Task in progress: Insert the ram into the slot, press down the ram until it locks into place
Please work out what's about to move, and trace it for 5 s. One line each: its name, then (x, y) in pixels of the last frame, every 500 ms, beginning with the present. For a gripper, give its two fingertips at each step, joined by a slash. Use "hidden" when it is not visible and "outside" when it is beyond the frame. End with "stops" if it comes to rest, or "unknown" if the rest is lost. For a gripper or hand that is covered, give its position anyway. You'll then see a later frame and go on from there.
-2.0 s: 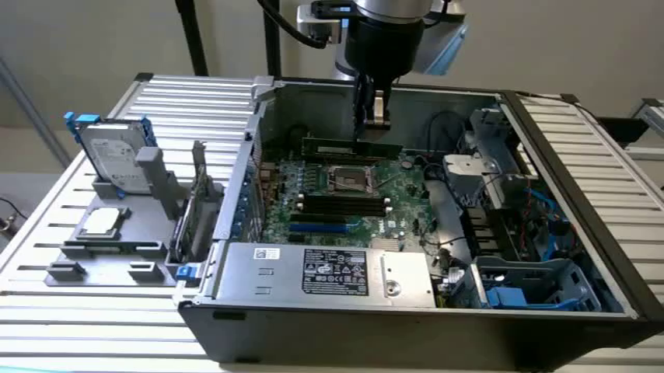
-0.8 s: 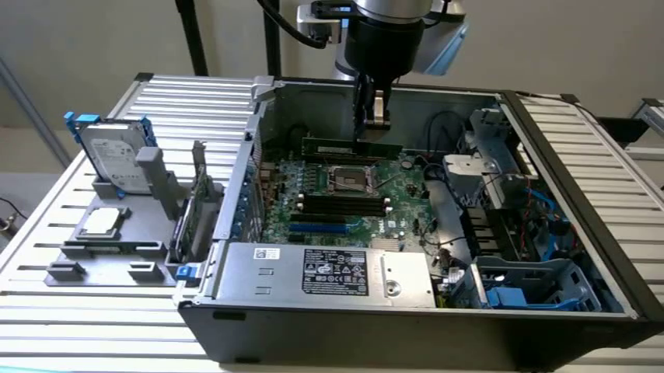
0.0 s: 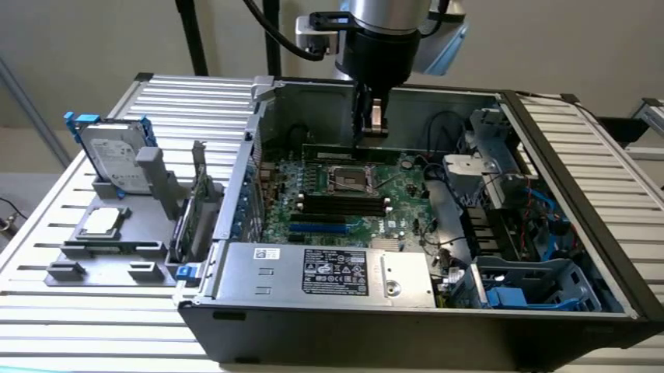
green RAM stick: (351, 155) (350, 160) (349, 164) (349, 168) (348, 172) (348, 175) (347, 178) (346, 181) (346, 185) (345, 189) (344, 192)
gripper: (358, 154)/(359, 156) (357, 159)/(358, 160) (357, 163)/(357, 165) (356, 167)/(356, 169) (355, 171)/(355, 172) (354, 173)/(354, 175) (353, 176)/(353, 178) (352, 180)/(352, 181) (351, 184)/(352, 185) (351, 188)/(351, 189) (350, 192)/(350, 193)

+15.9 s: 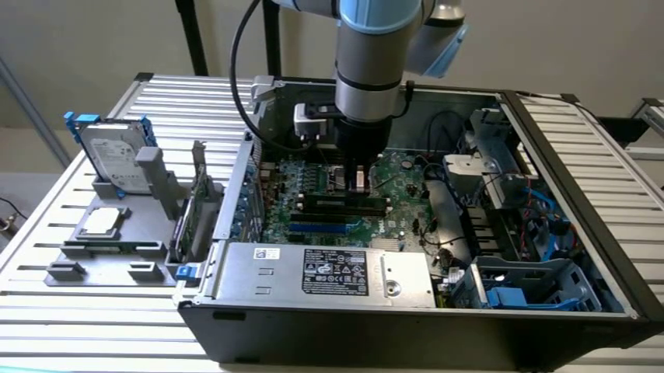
gripper: (349, 204)/(349, 205) (349, 204)/(349, 206) (349, 204)/(349, 206) (350, 204)/(350, 206) (350, 204)/(350, 206) (350, 204)/(350, 206) (349, 201)/(350, 209) (350, 196)/(351, 204) (351, 191)/(352, 199) stops

